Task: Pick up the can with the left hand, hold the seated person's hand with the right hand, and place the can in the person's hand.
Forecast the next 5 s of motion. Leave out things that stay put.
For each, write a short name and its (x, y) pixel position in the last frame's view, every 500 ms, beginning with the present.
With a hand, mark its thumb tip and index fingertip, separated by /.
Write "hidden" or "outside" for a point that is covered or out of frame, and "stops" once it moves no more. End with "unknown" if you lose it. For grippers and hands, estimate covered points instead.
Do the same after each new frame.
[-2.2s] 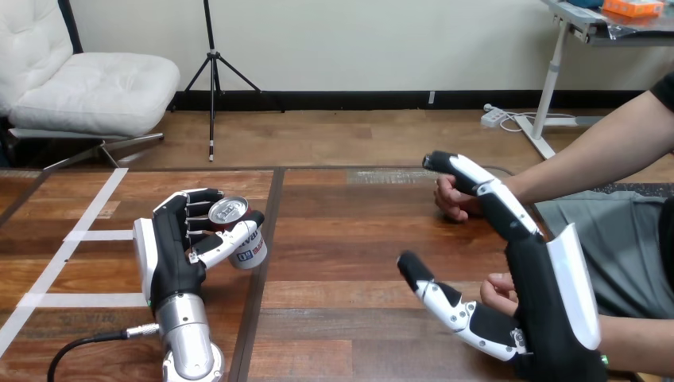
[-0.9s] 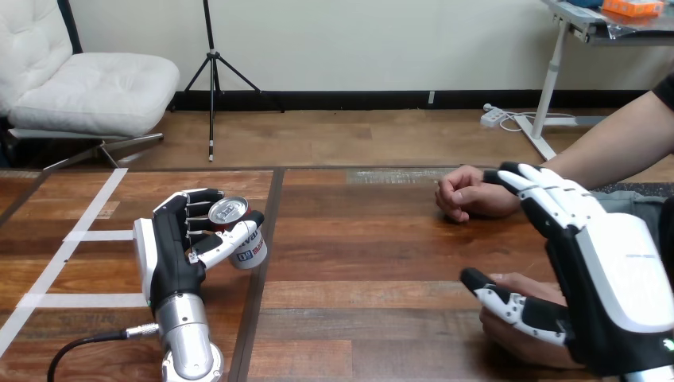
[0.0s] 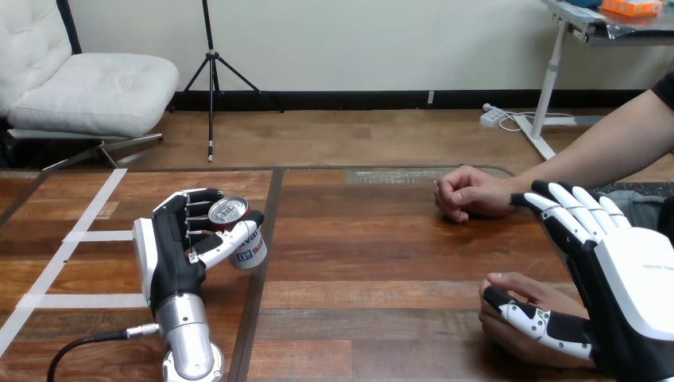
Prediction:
right robot hand: (487, 292)/(513, 199) (498, 307)/(523, 211) (504, 313)/(529, 216) (507, 328)/(529, 228) (517, 344)/(532, 243) (524, 356)/(533, 255) (530, 360)/(537, 258) (537, 362)/(542, 261) (540, 362)/(546, 261) (544, 364)/(549, 263) (549, 365)/(554, 265)
human hand (nearer, person's left) on the right: (489, 276)/(484, 290) (487, 275)/(483, 290) (485, 275)/(482, 290) (473, 281)/(471, 294) stops

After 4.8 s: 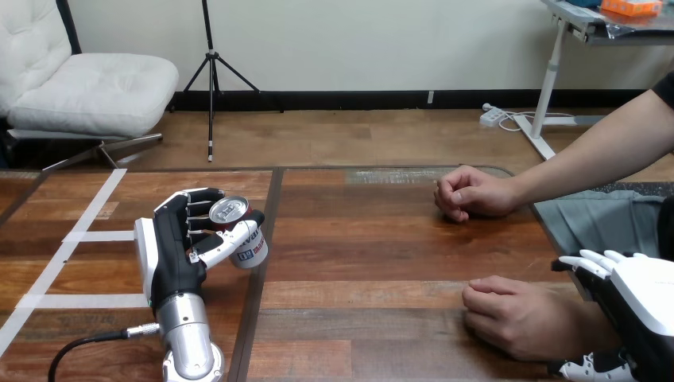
human hand (farther, person's right) on the left: (454, 199)/(447, 206) (454, 199)/(447, 206) (453, 199)/(446, 205) (453, 199)/(445, 205) (453, 199)/(445, 205) (450, 198)/(444, 204) (446, 199)/(440, 205) (442, 201)/(436, 207) (436, 203)/(431, 209) stops
human hand (nearer, person's left) on the right: (470, 283)/(468, 295) (469, 283)/(467, 295) (470, 279)/(467, 293) (467, 274)/(464, 288) (462, 275)/(458, 288) (458, 277)/(455, 290) (456, 279)/(453, 292) stops

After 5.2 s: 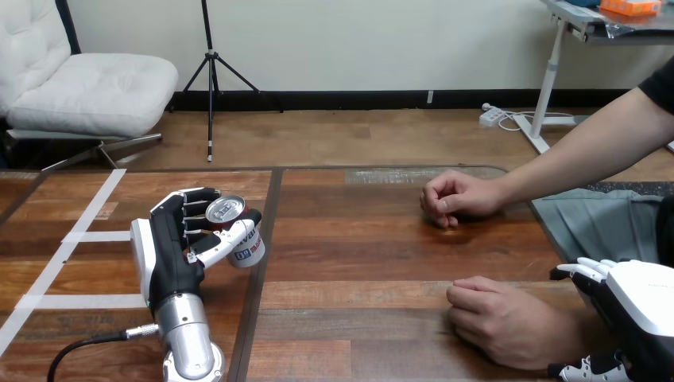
human hand (farther, person's right) on the left: (440, 208)/(435, 213) (441, 209)/(436, 214) (441, 209)/(436, 214) (439, 208)/(434, 213) (436, 206)/(431, 212) (433, 204)/(429, 210) (430, 205)/(425, 211) (427, 206)/(422, 211) stops
human hand (nearer, person's left) on the right: (454, 282)/(452, 294) (455, 282)/(452, 295) (455, 283)/(453, 295) (453, 282)/(451, 295) (451, 280)/(449, 294) (449, 279)/(447, 292) (444, 279)/(442, 293) (439, 280)/(437, 293) stops

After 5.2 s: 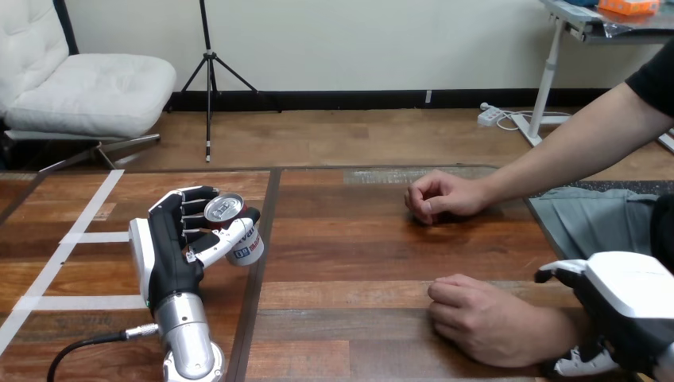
right robot hand: (544, 367)/(537, 279) (537, 362)/(526, 275) (536, 356)/(523, 268) (534, 350)/(519, 264) (537, 348)/(523, 264) (539, 345)/(527, 264) (541, 344)/(531, 266) (541, 344)/(534, 270) (543, 347)/(538, 281) (542, 350)/(538, 283) (542, 352)/(541, 287)
human hand (nearer, person's left) on the right: (436, 280)/(433, 292) (436, 279)/(433, 291) (436, 276)/(433, 289) (435, 273)/(433, 287) (438, 271)/(435, 284) (440, 268)/(438, 281) (442, 267)/(440, 280) (444, 267)/(442, 280) (448, 267)/(445, 280) stops

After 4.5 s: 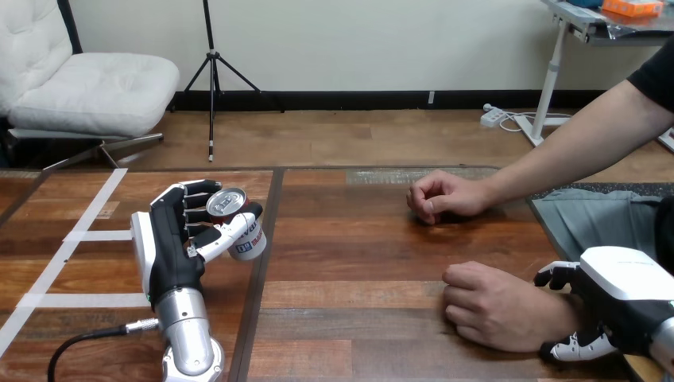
right robot hand: (542, 350)/(538, 283) (542, 352)/(541, 287) (546, 353)/(544, 290) (550, 354)/(547, 292) (551, 354)/(548, 292) (550, 351)/(546, 290) (550, 349)/(545, 288) (550, 349)/(546, 289) (550, 351)/(549, 292) stops

